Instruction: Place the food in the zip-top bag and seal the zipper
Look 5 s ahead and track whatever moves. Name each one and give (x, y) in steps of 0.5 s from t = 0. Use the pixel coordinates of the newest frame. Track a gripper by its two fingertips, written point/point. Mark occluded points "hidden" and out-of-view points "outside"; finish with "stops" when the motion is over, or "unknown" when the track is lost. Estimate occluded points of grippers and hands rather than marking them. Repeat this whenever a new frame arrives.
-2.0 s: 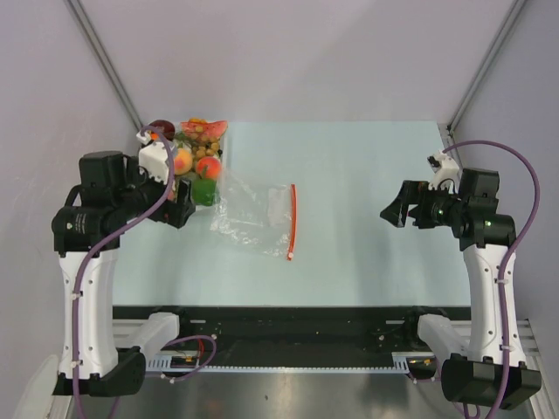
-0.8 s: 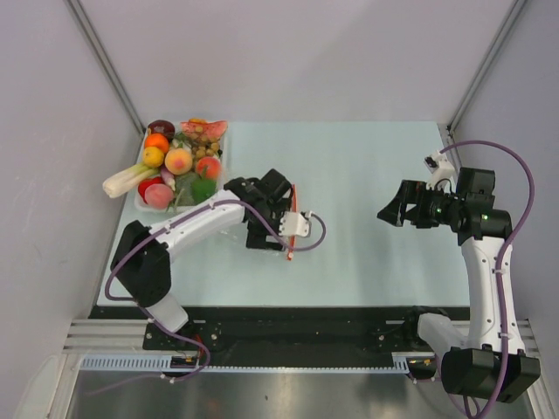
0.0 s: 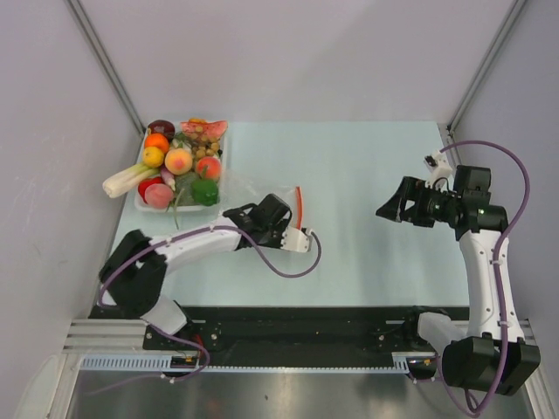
clear zip-top bag with orange zipper: (259, 213) (281, 185) (290, 195) (298, 205) (304, 214) (305, 216) (308, 219) (320, 218) (354, 202) (405, 214) (365, 222)
robot's left gripper: (269, 233)/(269, 233) (278, 199)/(278, 199) (290, 210)/(290, 210) (293, 213)/(293, 213) (294, 221)/(294, 221) (294, 219)/(294, 219) (299, 221)/(299, 221) (309, 224)/(309, 225) (289, 186)/(308, 216) (315, 212)/(331, 230) (315, 200)/(337, 215)
robot's right gripper: (378, 212)/(399, 215) (367, 197)/(376, 206) (353, 180)/(355, 191) (352, 194)/(354, 203) (354, 193)/(355, 201) (354, 197)/(356, 204) (349, 210)/(350, 215) (344, 213)/(344, 213) (371, 183)/(371, 183) (413, 194)/(413, 194) (356, 200)/(356, 200)

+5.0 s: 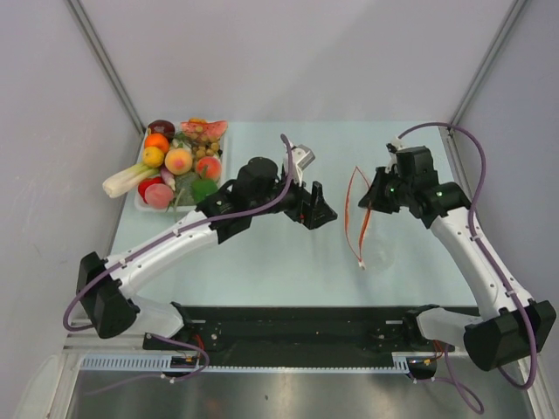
clear zip-top bag with orange zipper: (367, 223) (348, 212) (338, 214) (330, 208) (327, 209) (326, 216) stops
robot's left gripper: (316, 200)/(336, 215) (321, 208)/(330, 212) (324, 204)/(324, 204) (316, 199)/(316, 199) (316, 204)/(316, 204) (287, 200)/(287, 200) (268, 200)/(287, 209) (210, 174)/(230, 201) (214, 188)/(217, 219) (215, 183)/(215, 203) (215, 186)/(215, 202)
robot's right gripper: (360, 203)/(360, 203) (344, 193)/(344, 193) (337, 197)/(348, 197) (327, 198)/(342, 198) (330, 194)/(331, 194) (367, 198)/(367, 198) (350, 210)/(350, 210) (346, 205)/(346, 205) stops

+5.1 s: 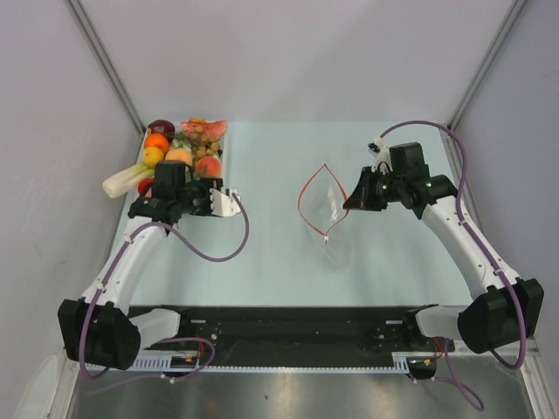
clear zip-top bag with orange zipper: (326, 216) (322, 212) (322, 214) (322, 216) (324, 227) (306, 225) (314, 224) stops
green bell pepper: hidden (266, 183) (308, 213) (307, 204) (308, 212) (303, 244) (316, 245) stops
pink peach: hidden hidden (159, 196) (159, 196) (159, 196) (159, 196) hidden (159, 196) (159, 196) (156, 190) (229, 168)
robot's left gripper: (215, 185)/(216, 201) (256, 166)/(261, 188) (307, 198)/(310, 215) (306, 193)/(314, 206) (301, 182)/(317, 203) (260, 192)/(281, 212) (206, 185)/(233, 197) (134, 199)/(164, 202) (141, 194)/(169, 196) (146, 190)/(165, 192) (193, 151)/(212, 163)
robot's right gripper: (345, 206)/(345, 206) (329, 203)/(329, 203) (322, 203)/(322, 203) (326, 204)/(326, 204) (325, 204)/(325, 204) (320, 202)/(320, 202) (325, 207)/(325, 207) stops

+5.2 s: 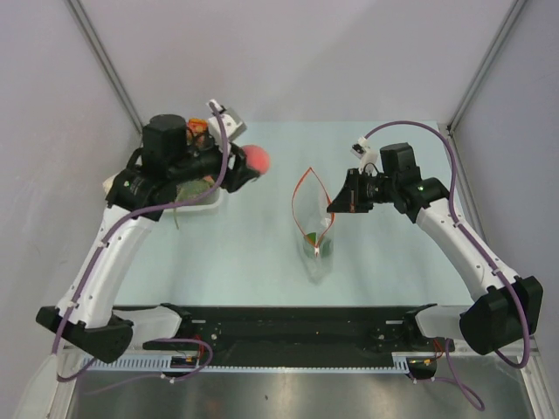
pink peach: (254, 161) (310, 194) (320, 205) (325, 218) (326, 221) (326, 221) (326, 221) (323, 221) (319, 223) (316, 226) (315, 222)
yellow-orange peach: hidden (178, 161) (178, 161) (178, 161) (178, 160) hidden (257, 148) (284, 173) (316, 215) (314, 236) (319, 232)
robot's left gripper: (243, 152)/(258, 171) (305, 184)/(316, 203) (285, 153)/(307, 174) (166, 141)/(196, 148) (166, 160)/(194, 166) (166, 157)/(186, 162) (186, 142)/(206, 152) (294, 177)/(305, 198) (298, 207)/(310, 233) (289, 212)/(292, 248) (297, 247)/(296, 252)
robot's right gripper: (328, 209)/(328, 209) (332, 206)/(332, 206) (338, 201)/(338, 201) (339, 200)/(339, 200) (339, 200)/(339, 200) (339, 200)/(339, 200) (339, 200)/(339, 200) (334, 204)/(334, 204) (333, 206)/(333, 206) (328, 209)/(328, 209) (328, 205)/(328, 205)

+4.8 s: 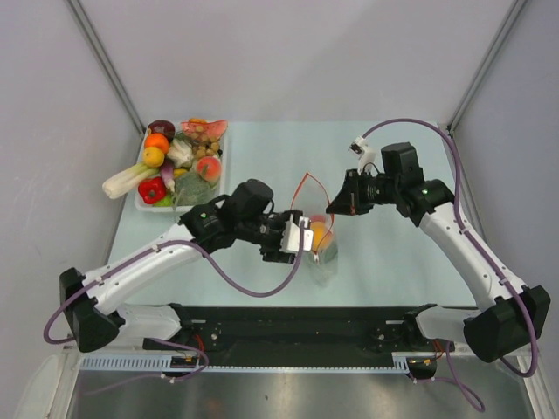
clear zip-top bag with orange zipper: (315, 228) (314, 218) (317, 217) (318, 217) (317, 216) (317, 216) (317, 216) (317, 216) (316, 217) (318, 219) (322, 217)
green bell pepper: (323, 250) (324, 238) (326, 238) (327, 237) (327, 237) (327, 237) (327, 237) (327, 237) (327, 238) stops
pink peach: (318, 226) (312, 214) (317, 215) (318, 215) (317, 215) (317, 215) (317, 215) (317, 215) (317, 216) hidden hidden
yellow-orange peach: (319, 236) (320, 227) (321, 228) (321, 227) (321, 226) (321, 226) (321, 226) (321, 226) (321, 226) (325, 224) (324, 222)
yellow lemon: (153, 156) (153, 156) hidden (153, 156) (155, 156) (155, 156) (155, 154) (182, 142) (285, 176) (310, 199) (328, 200)
robot's left gripper: (301, 233)/(297, 257) (270, 207)/(273, 239) (152, 147)/(182, 153) (133, 155)/(160, 154) (147, 156)/(158, 156) (140, 153)/(166, 152) (146, 156)/(166, 155) (157, 143)/(174, 145) (282, 170)/(292, 188) (301, 179)/(319, 200) (183, 147)/(213, 159)

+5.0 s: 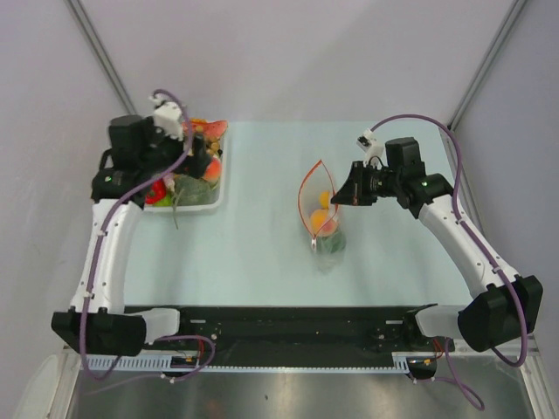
red bell pepper: (152, 189) (152, 189) (152, 189) (152, 189) (152, 189) (153, 188) (154, 185) (251, 177) (303, 194) (321, 196) (321, 196)
robot's left gripper: (183, 147)/(212, 159) (133, 166)/(162, 165) (137, 158)/(162, 157) (130, 177)/(156, 176) (139, 185)/(164, 182) (144, 187)/(165, 184) (135, 183)/(157, 180) (246, 168)/(262, 182) (306, 190)/(321, 202) (279, 162)/(302, 176) (188, 156)/(215, 164)

